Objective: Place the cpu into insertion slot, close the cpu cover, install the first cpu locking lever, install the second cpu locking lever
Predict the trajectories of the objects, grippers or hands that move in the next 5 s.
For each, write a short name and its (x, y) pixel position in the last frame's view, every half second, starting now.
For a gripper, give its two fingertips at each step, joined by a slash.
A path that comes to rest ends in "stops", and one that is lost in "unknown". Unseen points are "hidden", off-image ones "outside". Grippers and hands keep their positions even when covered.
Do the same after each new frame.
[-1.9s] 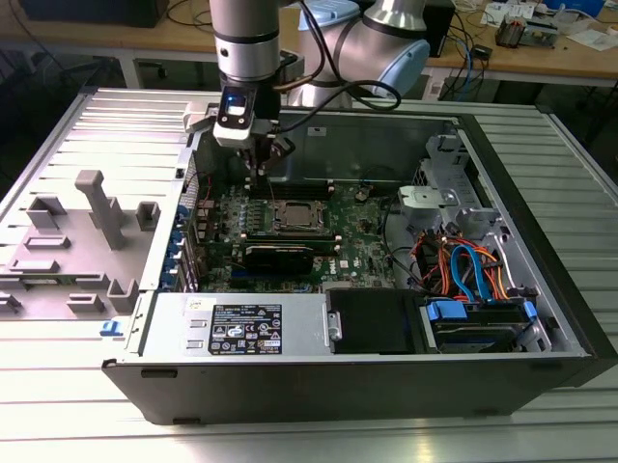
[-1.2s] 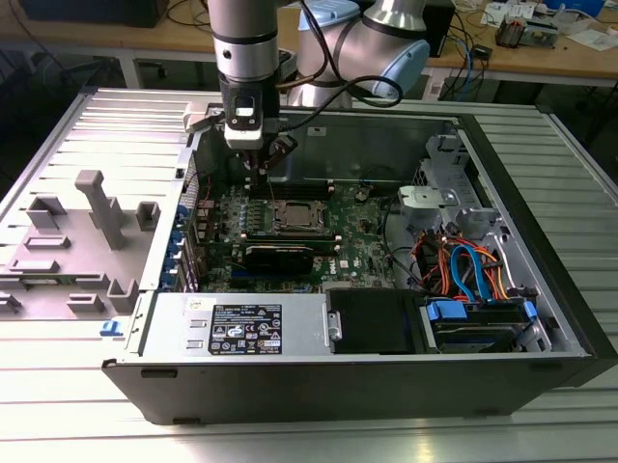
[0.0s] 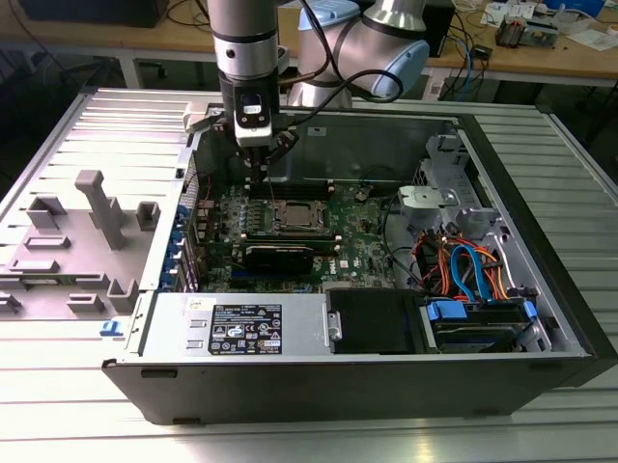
gripper: (260, 179)/(260, 179) (260, 179)/(260, 179) (258, 177)/(258, 177) (260, 176)/(260, 176) (264, 176)/(263, 176) (267, 176)/(266, 176) (271, 176)/(270, 176) (274, 177)/(274, 177) stops

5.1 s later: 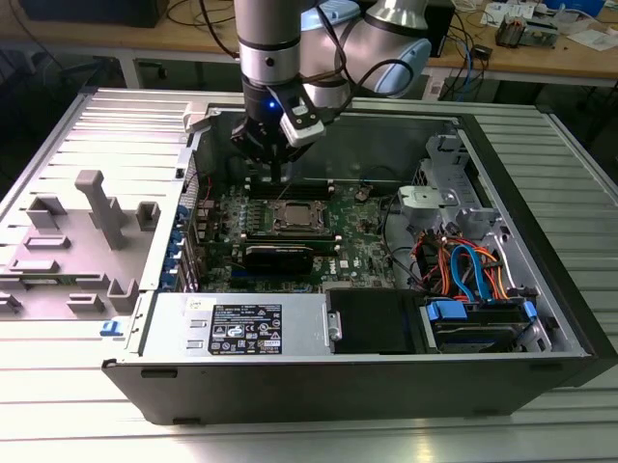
gripper: (277, 179)/(276, 179) (278, 179)/(277, 179) (281, 179)/(280, 179) (285, 180)/(285, 180) (291, 180)/(290, 180) stops

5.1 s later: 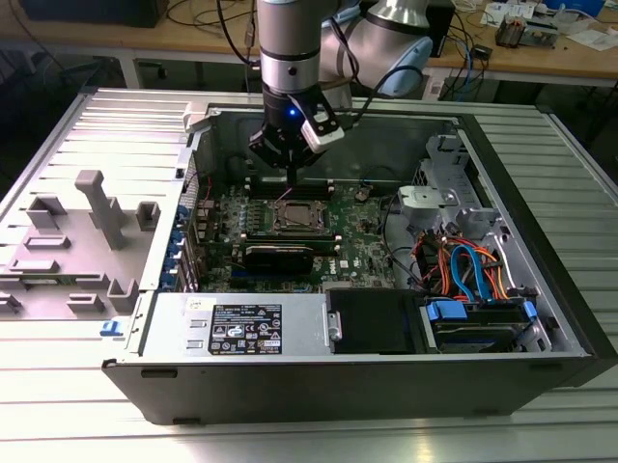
gripper: (292, 183)/(291, 183) (292, 184)/(292, 184) (295, 185)/(295, 185) (298, 186)/(298, 186) (302, 188)/(301, 188) (304, 190)/(304, 190) (305, 192)/(304, 192) (306, 193)/(306, 193) stops

